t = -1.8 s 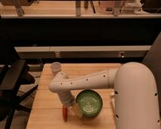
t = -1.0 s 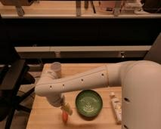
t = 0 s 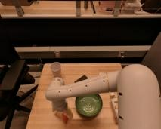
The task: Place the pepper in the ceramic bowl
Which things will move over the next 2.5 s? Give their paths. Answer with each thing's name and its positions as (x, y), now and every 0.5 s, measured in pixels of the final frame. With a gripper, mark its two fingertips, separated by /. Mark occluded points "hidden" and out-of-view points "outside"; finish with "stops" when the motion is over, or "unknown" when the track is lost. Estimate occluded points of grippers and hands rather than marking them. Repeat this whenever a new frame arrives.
robot's right gripper: (70, 117)/(52, 112) (72, 118)/(55, 113) (69, 119)/(59, 116) (65, 117)/(63, 116) (65, 118)/(64, 117) (67, 116)/(65, 115)

